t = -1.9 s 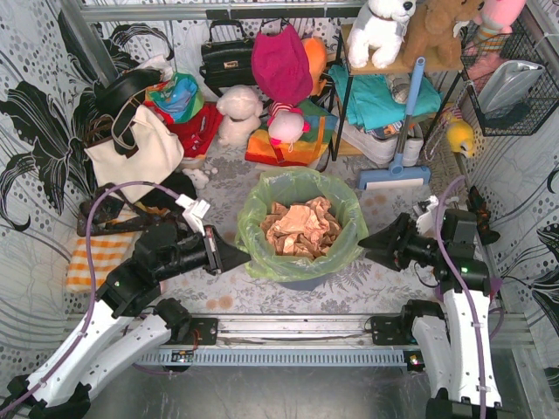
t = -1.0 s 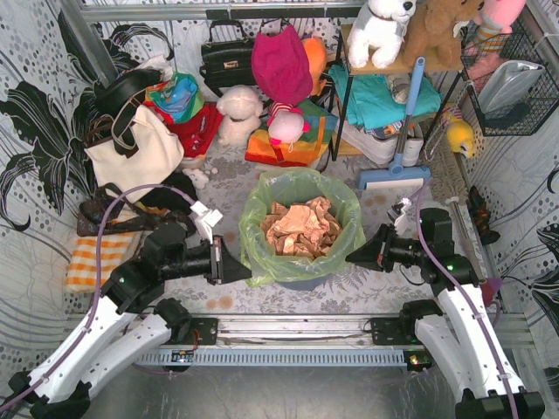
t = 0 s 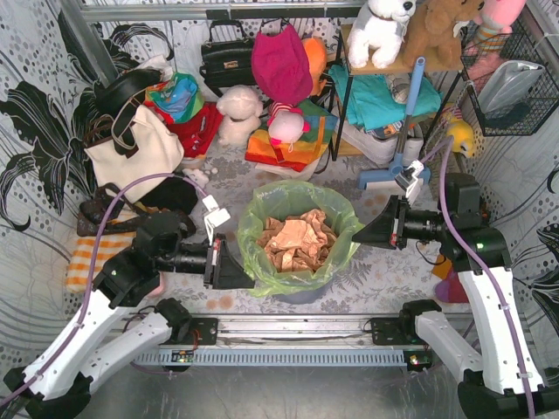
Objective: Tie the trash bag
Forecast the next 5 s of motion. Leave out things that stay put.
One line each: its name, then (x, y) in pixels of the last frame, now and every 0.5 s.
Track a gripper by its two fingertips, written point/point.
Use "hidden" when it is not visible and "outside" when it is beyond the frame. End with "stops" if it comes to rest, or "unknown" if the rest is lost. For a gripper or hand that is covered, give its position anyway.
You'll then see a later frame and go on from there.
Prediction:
robot's left gripper: (255, 286)/(255, 286) (249, 306)/(249, 306) (251, 300)/(251, 300) (257, 248)/(257, 248) (252, 207)/(255, 207) (197, 212)/(215, 204) (187, 219)/(206, 209) (209, 240)/(229, 227) (227, 253)/(240, 243) (239, 225)/(239, 225) (261, 174)/(261, 174)
robot's right gripper: (352, 238)/(352, 238) (352, 268)/(352, 268) (351, 251)/(351, 251) (348, 222)/(348, 222) (349, 198)/(350, 199) (364, 197)/(380, 203) (351, 191)/(367, 197) (335, 180)/(352, 188) (331, 185)/(337, 188) (336, 172)/(336, 172) (342, 154)/(342, 154)

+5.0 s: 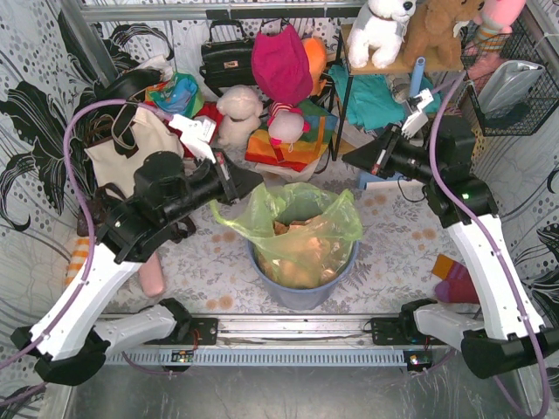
robot's left gripper: (262, 177)/(262, 177) (224, 191)/(234, 197) (221, 162)/(245, 157) (230, 208)/(243, 197) (244, 204)/(249, 195) (245, 214)/(249, 205) (255, 212)/(257, 205) (256, 191)/(256, 191) (266, 166)/(266, 166) (267, 175)/(267, 175) (268, 176)/(268, 176)
robot's right gripper: (343, 156)/(343, 156) (340, 169)/(340, 169) (339, 170)/(339, 170) (343, 176)/(343, 176) (343, 180)/(343, 180) (343, 180)/(343, 180) (343, 179)/(343, 179) (343, 181)/(343, 181) (341, 182)/(345, 182) (334, 187)/(347, 192) (329, 186)/(337, 189)

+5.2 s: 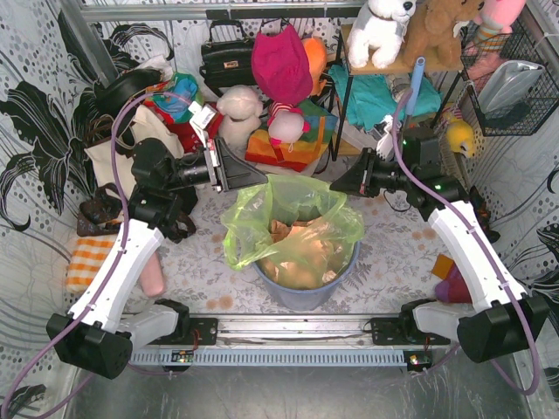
robot's left gripper: (268, 177)/(268, 177) (268, 182)/(268, 182) (267, 184)/(267, 184) (266, 185)/(266, 185) (266, 186)/(266, 186) (266, 185)/(266, 185) (239, 183)/(252, 183) (225, 249)/(238, 244) (242, 248)/(240, 251) (245, 234)/(244, 239) (225, 224)/(233, 226)
robot's right gripper: (331, 186)/(331, 186) (342, 182)/(342, 182) (345, 204)/(353, 204) (345, 188)/(363, 196) (337, 190)/(341, 195) (338, 183)/(339, 185) (339, 179)/(339, 179) stops

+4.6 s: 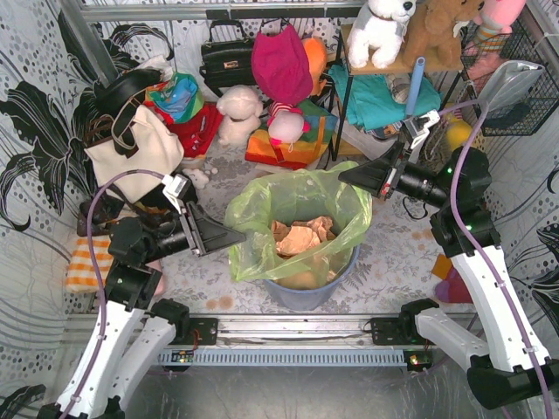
green plastic trash bag with crumpled paper: (300, 226) (298, 226) (298, 226) (300, 225) (302, 221) (307, 197) (311, 166) (312, 155) (312, 157) (313, 159) (310, 165)
blue plastic trash bin: (304, 253) (304, 253) (304, 253) (304, 253) (304, 253) (306, 226) (304, 196) (308, 188) (308, 188) (308, 188) (305, 196)
robot's left gripper: (247, 235)/(247, 237) (214, 228)/(226, 227) (230, 253)/(241, 247) (246, 239)/(246, 240) (255, 183)/(251, 188) (263, 103)/(257, 108) (272, 87)/(271, 87) (270, 114)/(276, 114) (271, 104)/(279, 111) (278, 106)/(278, 106) (256, 107)/(256, 107)
robot's right gripper: (339, 174)/(339, 174) (339, 174)/(339, 174) (339, 175)/(339, 175) (339, 174)/(339, 174) (341, 152)/(339, 152) (365, 109)/(361, 104) (366, 112)/(367, 110) (349, 122)/(354, 123) (351, 127)/(353, 127) (351, 121)/(351, 121) (342, 99)/(342, 99)

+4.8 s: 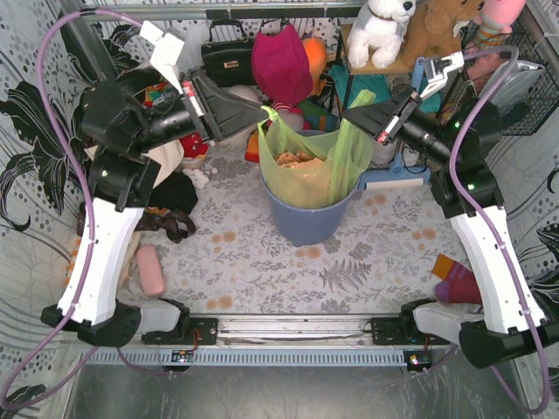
green plastic trash bag with crumpled paper: (313, 161) (304, 172) (295, 183) (307, 183) (311, 187) (310, 187) (323, 181) (334, 175) (337, 175) (338, 177) (320, 184)
blue plastic trash bin: (308, 189) (298, 209) (287, 229) (298, 224) (301, 223) (301, 223) (319, 214) (332, 208) (334, 208) (335, 208) (315, 215)
robot's left gripper: (264, 110)/(264, 110) (246, 95)/(246, 95) (247, 77)/(247, 77) (267, 74)/(267, 74) (256, 114)/(263, 121) (296, 126)/(306, 133) (275, 91)/(282, 101) (293, 81)/(302, 86) (275, 140)/(283, 148) (328, 135)/(338, 139) (310, 75)/(314, 86)
robot's right gripper: (344, 111)/(344, 111) (346, 100)/(346, 100) (363, 101)/(363, 101) (375, 99)/(375, 99) (358, 118)/(364, 117) (355, 126)/(361, 124) (358, 92)/(361, 90) (348, 79)/(350, 79) (352, 103)/(354, 103) (352, 106)/(355, 105) (363, 88)/(365, 86)

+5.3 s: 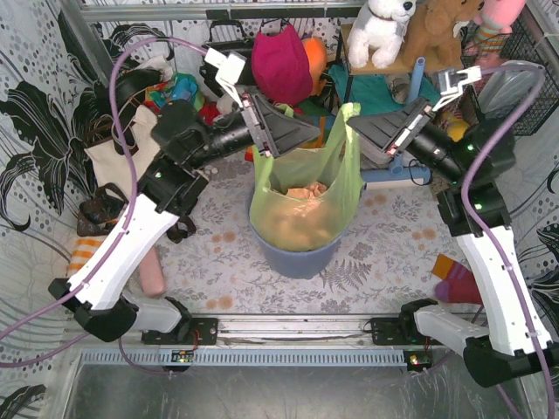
green plastic trash bag with crumpled paper: (305, 189) (298, 186) (293, 182) (295, 179) (300, 177) stops
robot's left gripper: (308, 118)/(316, 125) (280, 78)/(287, 89) (278, 110)/(289, 116) (258, 91)/(270, 100) (242, 118)/(260, 126) (286, 144)/(293, 158) (304, 154)/(322, 172) (310, 135)/(331, 155) (311, 119)/(338, 137) (313, 109)/(345, 130) (312, 110)/(339, 136)
robot's right gripper: (350, 119)/(352, 119) (336, 80)/(336, 79) (325, 110)/(327, 110) (320, 89)/(321, 88) (329, 104)/(339, 103) (339, 107)/(353, 104) (337, 106)/(346, 105) (336, 99)/(339, 98) (340, 96)/(340, 96) (341, 102)/(341, 102) (341, 109)/(341, 109)

